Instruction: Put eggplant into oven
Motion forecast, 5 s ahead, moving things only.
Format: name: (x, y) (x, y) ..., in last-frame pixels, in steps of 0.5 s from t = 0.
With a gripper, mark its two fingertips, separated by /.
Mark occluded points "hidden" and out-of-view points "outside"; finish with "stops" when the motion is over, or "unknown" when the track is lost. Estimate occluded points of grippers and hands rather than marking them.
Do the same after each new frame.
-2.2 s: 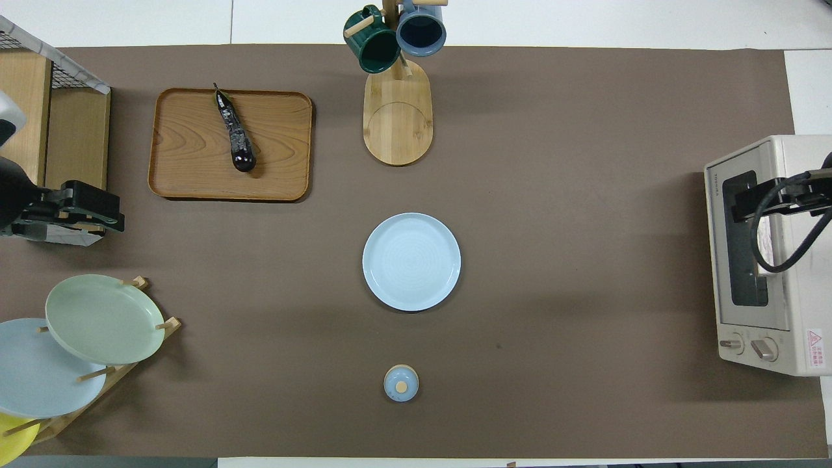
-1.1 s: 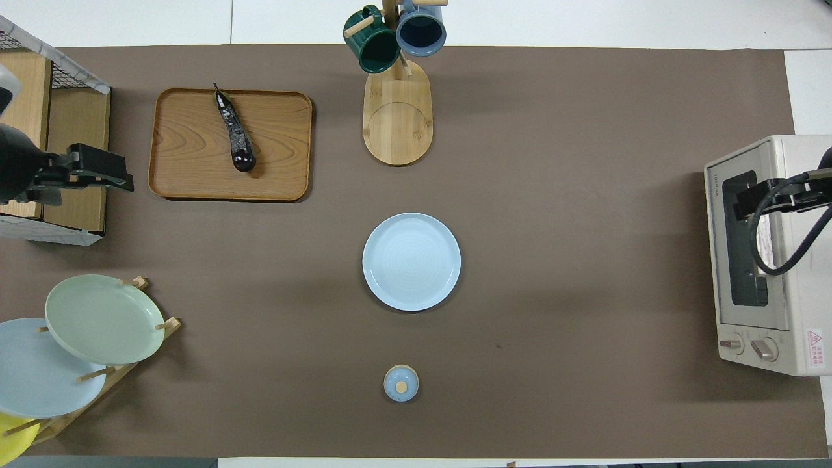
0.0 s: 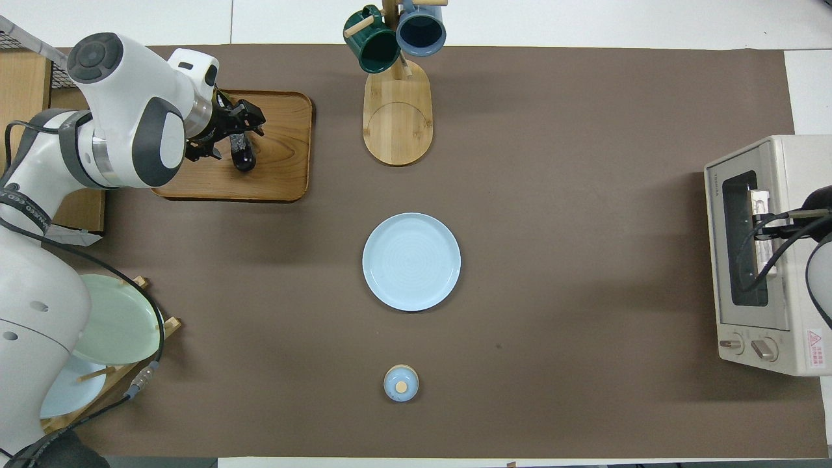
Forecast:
dark purple eggplant: (235, 131) (235, 131) (236, 132) (230, 126) (212, 119) (258, 158) (329, 209) (396, 241) (408, 247) (410, 251) (410, 254)
oven door with glass window: (746, 239) (746, 239) (746, 239) (737, 239) (712, 239) (691, 242) (675, 244) stops
robot's left gripper: (256, 129)/(218, 151) (259, 133)/(222, 157) (256, 141)/(226, 159) (246, 135)/(229, 146) (227, 130)/(207, 142) (254, 152)/(231, 162) (358, 221)/(334, 228) (417, 263)/(395, 267) (423, 263)/(402, 266) (424, 260)/(395, 263) (354, 212)/(302, 223)
robot's right gripper: (763, 232)/(763, 232) (768, 242)/(767, 242) (764, 246)/(764, 246) (755, 244)/(754, 244) (698, 232)/(697, 232) (648, 229)/(647, 229) (628, 233)/(628, 233) (615, 235)/(615, 235) (570, 239)/(568, 239) (576, 240)/(560, 240) (555, 238)/(517, 242)

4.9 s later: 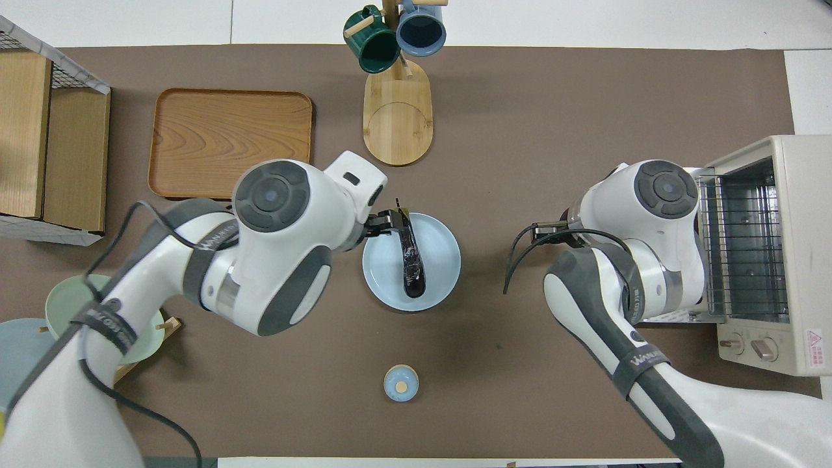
dark purple eggplant: (410, 254) (410, 254) (410, 254) (412, 255) (425, 261) (485, 238) (603, 209) hidden hidden (737, 227) hidden
light blue plate: (411, 261) (411, 261) (411, 261) (413, 263) (426, 272) (483, 246) (607, 222) hidden (743, 235) stops
robot's left gripper: (384, 225)/(334, 234) (253, 188)/(195, 197) (163, 197)/(99, 205) (126, 213)/(53, 218) (128, 212)/(57, 217) (113, 203)/(40, 208) (113, 204)/(40, 209) (115, 207)/(43, 211) (103, 206)/(31, 212) stops
robot's right gripper: (571, 239)/(544, 240) (467, 258)/(416, 265) (392, 279)/(346, 283) (391, 279)/(357, 283) (388, 279)/(386, 279) (439, 252)/(437, 252) (575, 235)/(573, 236) (673, 241)/(671, 241) (704, 254)/(702, 254) (707, 256)/(697, 260) (683, 236)/(664, 244)

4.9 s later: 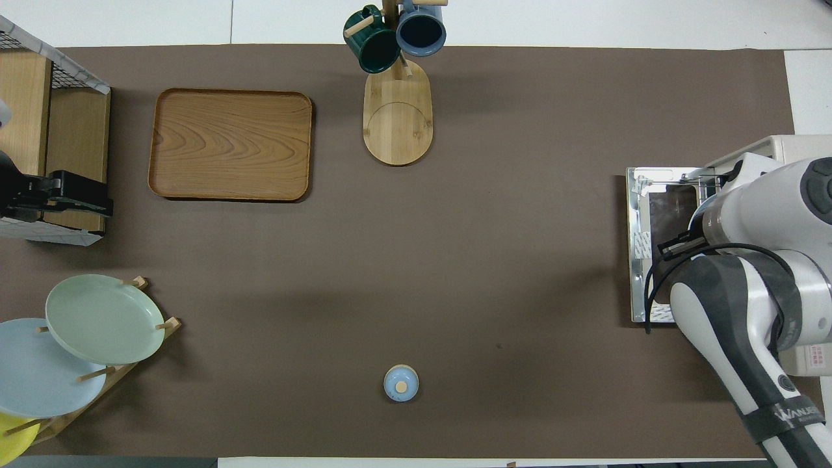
light blue plate: (738, 239) (739, 241) (740, 242) (740, 242) (740, 242) (740, 242) hidden hidden (784, 242) stops
oven door with glass window: (672, 244) (672, 244) (672, 244) (672, 244) (672, 244) (675, 243) (701, 239) (743, 239) stops
robot's right gripper: (692, 239)/(672, 247) (622, 233)/(621, 233) (615, 242)/(615, 242) (624, 241)/(623, 241) (625, 242)/(625, 242) (627, 241)/(627, 242) (676, 222)/(676, 222) (769, 214)/(769, 214) (776, 192)/(775, 192) (761, 201)/(743, 207) (775, 187)/(709, 209)

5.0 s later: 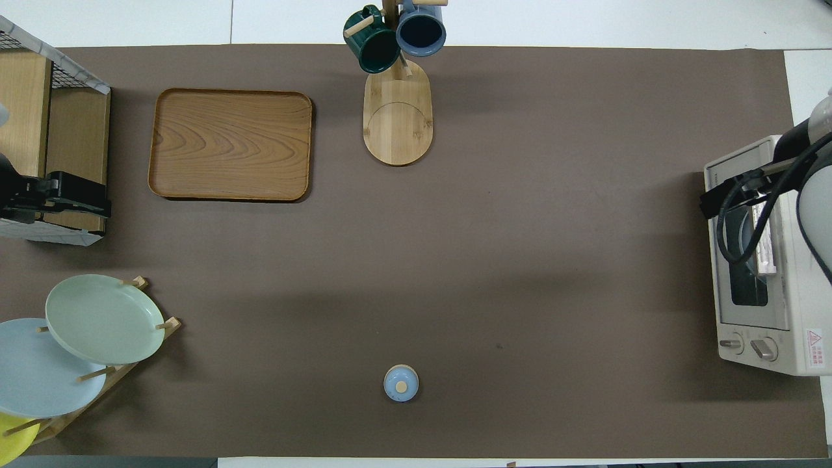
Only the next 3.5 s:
robot's right gripper: (775, 187)/(709, 209) (783, 190)/(712, 209) (784, 196)/(714, 216) (791, 200)/(721, 218) (794, 202)/(723, 219) (786, 201)/(718, 216) (786, 192)/(718, 208) (789, 192)/(720, 208)

